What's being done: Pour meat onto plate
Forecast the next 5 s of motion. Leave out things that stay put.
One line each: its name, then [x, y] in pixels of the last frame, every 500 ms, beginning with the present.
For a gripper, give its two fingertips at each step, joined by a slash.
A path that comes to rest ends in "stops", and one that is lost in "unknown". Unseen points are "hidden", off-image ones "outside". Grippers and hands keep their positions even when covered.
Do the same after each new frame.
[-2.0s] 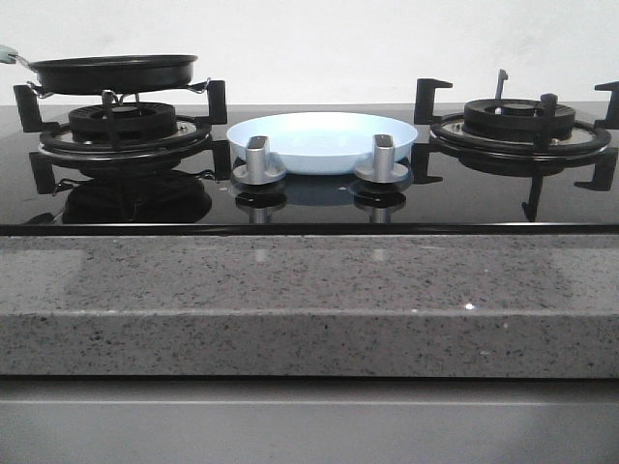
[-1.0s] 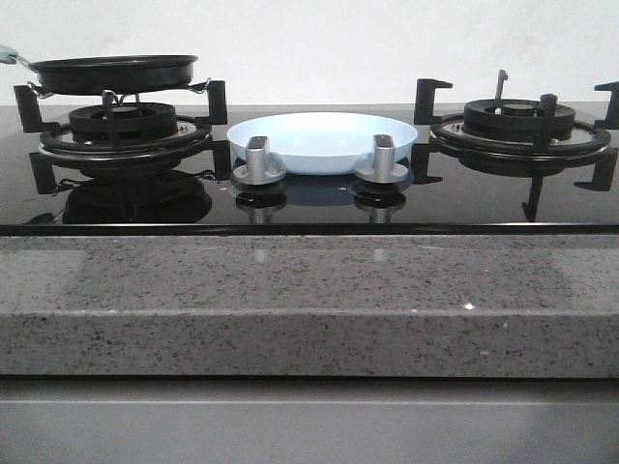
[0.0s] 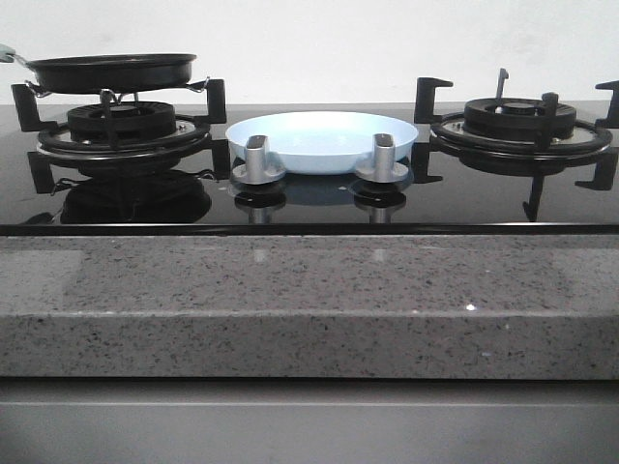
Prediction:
light blue plate: [322, 142] [322, 142] [322, 142] [322, 142] [322, 142] [322, 142] [322, 142] [322, 140] [324, 129] [332, 35] [327, 81]
robot's right gripper: outside outside outside outside [425, 55]/[473, 63] [397, 103]/[428, 106] [390, 124]/[417, 128] [388, 127]/[408, 130] [391, 116]/[394, 116] outside [428, 59]/[431, 60]

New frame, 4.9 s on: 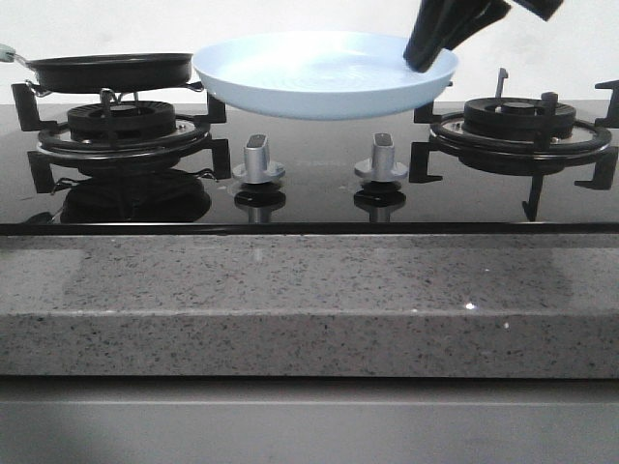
light blue plate: [325, 75] [334, 100] stops
black frying pan: [111, 73] [111, 73] [111, 73] [111, 73] [111, 73] [122, 40] [129, 17] hidden [289, 2] [282, 3] [283, 5]
brown meat pieces: hidden hidden hidden hidden hidden hidden hidden hidden [305, 23] [317, 70] [325, 100]
robot's right gripper: [420, 52]/[423, 54] [437, 74]/[440, 76] stops

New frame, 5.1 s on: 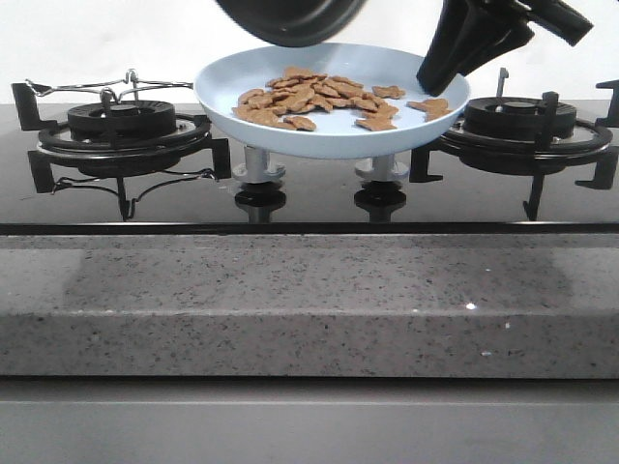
light blue plate: [332, 101] [332, 101] [332, 101] [332, 101] [332, 101] [332, 101] [332, 101] [332, 101] [328, 108] [323, 116] [324, 127]
black frying pan: [288, 6] hidden hidden [118, 63] [117, 72] stops
brown meat pieces: [325, 100] [325, 100] [325, 100] [325, 100] [325, 100] [325, 100] [325, 100] [325, 100] [321, 107] [317, 115] [317, 126]
robot's left gripper: outside outside outside outside outside outside/[20, 27] [2, 30]/[2, 29] outside outside outside outside
robot's right gripper: [434, 72]/[437, 74] [434, 72]/[437, 74] [434, 72]/[437, 74] [434, 72]/[437, 74] [434, 72]/[437, 74] [434, 72]/[437, 74] [434, 72]/[437, 74] [434, 72]/[437, 74] [434, 72]/[437, 74] [392, 44]/[395, 46] [398, 115]/[400, 116]

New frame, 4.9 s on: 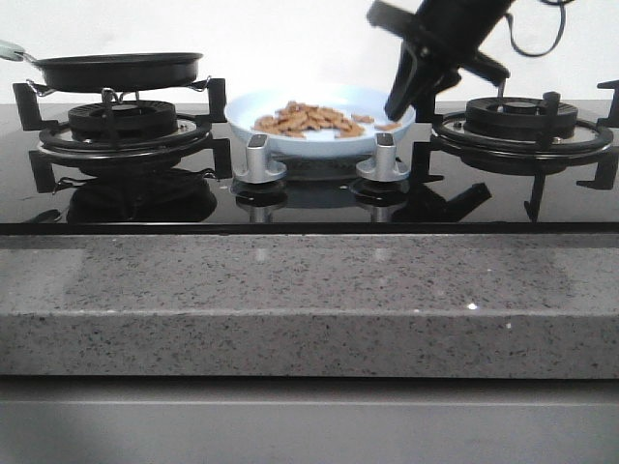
light blue plate: [320, 122] [335, 141] stops
brown meat pieces: [314, 121] [324, 138] stops
robot's right gripper: [394, 101]/[396, 102] [405, 120]/[421, 126] [413, 15]/[423, 20] outside outside outside outside outside stops

